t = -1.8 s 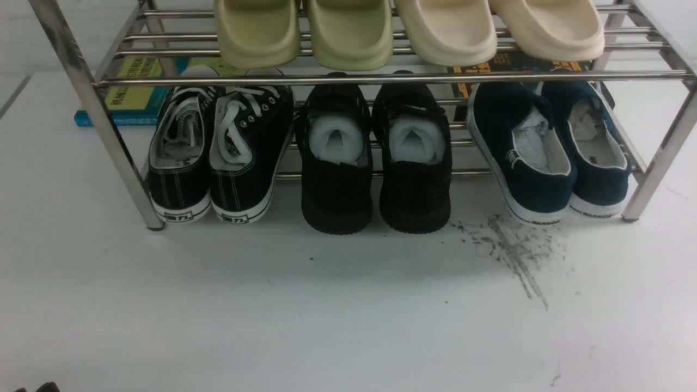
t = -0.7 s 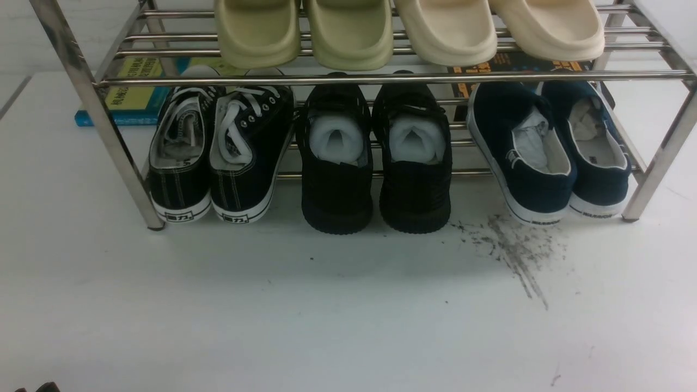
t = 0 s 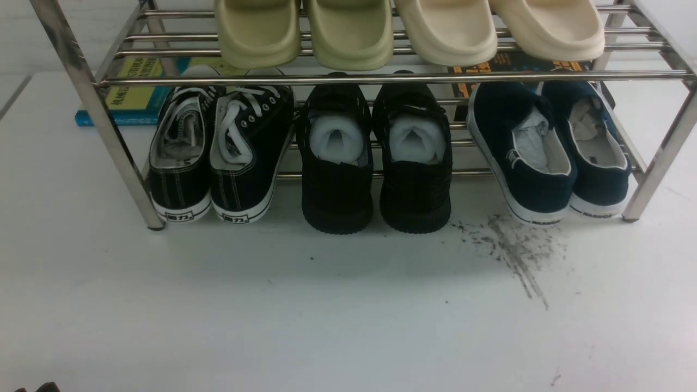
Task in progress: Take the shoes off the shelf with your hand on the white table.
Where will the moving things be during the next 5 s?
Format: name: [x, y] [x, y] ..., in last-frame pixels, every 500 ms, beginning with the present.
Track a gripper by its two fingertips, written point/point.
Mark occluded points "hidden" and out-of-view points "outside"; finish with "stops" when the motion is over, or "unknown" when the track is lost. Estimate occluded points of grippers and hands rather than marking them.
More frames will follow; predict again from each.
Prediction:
navy slip-on shoe: [521, 150] [521, 150] [521, 150] [521, 150] [521, 150] [521, 150] [521, 150] [521, 150] [521, 150] [533, 146] [565, 154]
robot's right gripper: outside outside outside [601, 247]/[602, 247] [515, 189]/[518, 188] [499, 175]/[523, 166] [503, 168]/[535, 154] [493, 179]/[529, 162] [496, 190]/[526, 174] [524, 187]/[528, 185] [544, 174]/[548, 173]

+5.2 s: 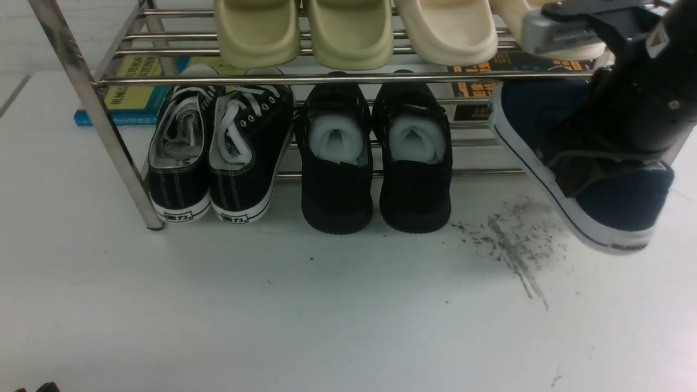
navy slip-on shoe: [579, 162] [586, 316] [462, 325] [416, 324] [389, 320] [363, 317] stops
robot's right gripper: [564, 182]/[568, 180] [605, 374]/[610, 372] outside [363, 381]/[368, 380] outside outside [331, 379]/[394, 346] [510, 193]/[510, 193] [637, 154]/[639, 154] [560, 163]/[609, 152] [558, 173]/[599, 159]

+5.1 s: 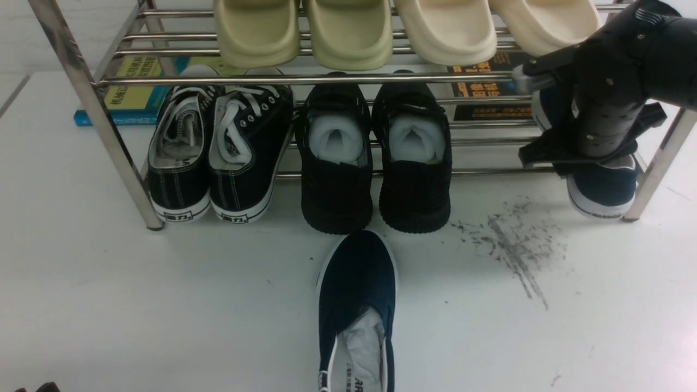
navy slip-on shoe: [587, 148] [592, 154] [613, 166] [569, 302] [488, 314] [481, 316] [492, 321] [503, 327] [478, 328] [463, 312] [454, 307]
robot's right gripper: [561, 171]/[593, 161] [582, 171]/[585, 170] [602, 172]/[606, 171] [576, 350]/[580, 349] [471, 359]/[475, 358] [475, 348]/[479, 347] [556, 322]/[562, 321] [536, 385]/[542, 383] [464, 391]/[470, 389] [453, 345]/[458, 343] [422, 348]/[427, 347]

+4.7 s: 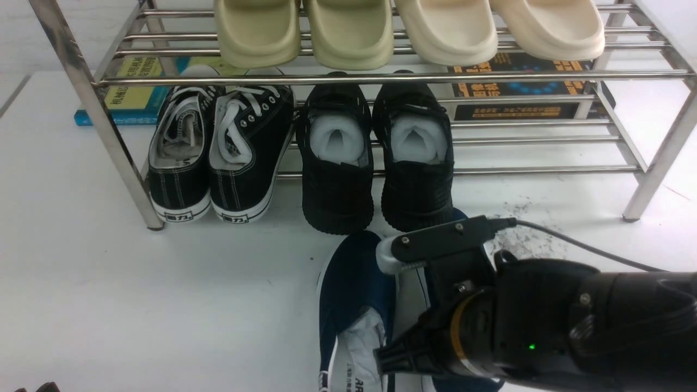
navy slip-on shoe: [460, 305] [450, 309] [442, 311] stops
robot's right gripper: [434, 341]/[439, 340] [419, 351]/[425, 349] [408, 355]/[416, 353] [387, 353]/[437, 341] [507, 265]/[547, 253] outside [671, 320]/[671, 319] [671, 318]/[672, 316] outside [692, 377]/[696, 374] outside

